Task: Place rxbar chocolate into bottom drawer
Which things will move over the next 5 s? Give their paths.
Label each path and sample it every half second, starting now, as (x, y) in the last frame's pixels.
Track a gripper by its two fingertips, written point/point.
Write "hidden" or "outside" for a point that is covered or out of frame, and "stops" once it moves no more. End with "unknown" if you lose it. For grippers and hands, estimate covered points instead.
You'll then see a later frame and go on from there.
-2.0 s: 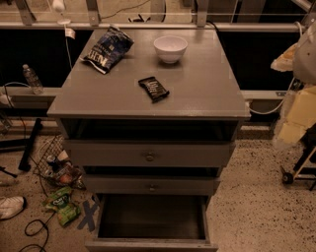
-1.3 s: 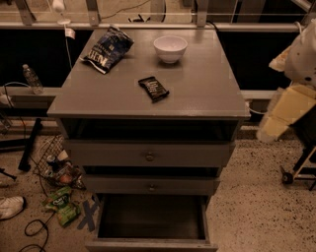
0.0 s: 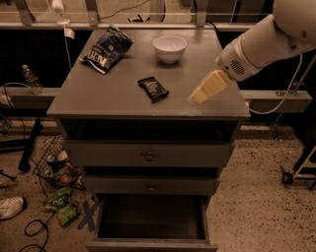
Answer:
black rxbar chocolate bar: (154, 89) (154, 89) (154, 89) (154, 89) (154, 89) (154, 89) (154, 89) (154, 87) (163, 81) (176, 74) (191, 71)
robot gripper with yellow fingers: (191, 101)/(216, 61) (179, 103)/(207, 67) (160, 106)/(187, 72) (151, 104)/(177, 73) (143, 101)/(168, 73) (139, 98)/(163, 74) (141, 95)/(160, 77) (147, 92)/(156, 82) (158, 86)/(163, 78) (170, 79)/(175, 71) (185, 75)/(189, 67)

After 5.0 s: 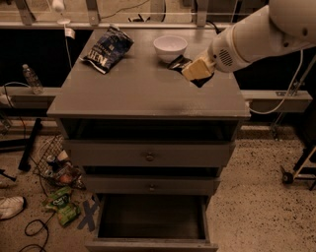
black rxbar chocolate bar: (191, 71) (182, 91) (180, 98) (181, 116) (181, 146) (175, 170) (171, 184) (173, 195) (175, 207) (175, 216) (174, 222)
robot gripper with yellow fingers: (185, 75)/(189, 67) (179, 95)/(182, 84) (177, 102)/(180, 90) (178, 122)/(180, 107) (178, 152)/(180, 134) (172, 177)/(174, 159) (168, 190)/(171, 172) (170, 200)/(173, 184) (171, 212)/(175, 197) (171, 221)/(175, 206) (170, 226)/(174, 213)

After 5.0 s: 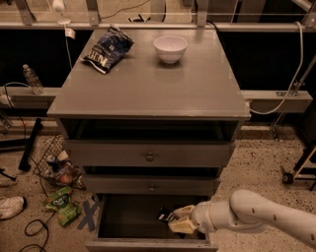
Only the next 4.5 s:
black rxbar chocolate bar: (174, 222) (178, 223) (182, 223) (183, 222) (179, 220) (176, 219) (174, 219) (172, 221) (169, 224) (169, 224)
robot gripper with yellow fingers: (170, 226)/(174, 213) (174, 227)/(178, 214) (179, 227)/(183, 215) (179, 225)/(184, 214) (176, 223)/(180, 213) (173, 222)/(177, 213) (171, 221)/(175, 212) (168, 225)/(177, 211) (167, 231)/(183, 207) (177, 234)/(197, 209)

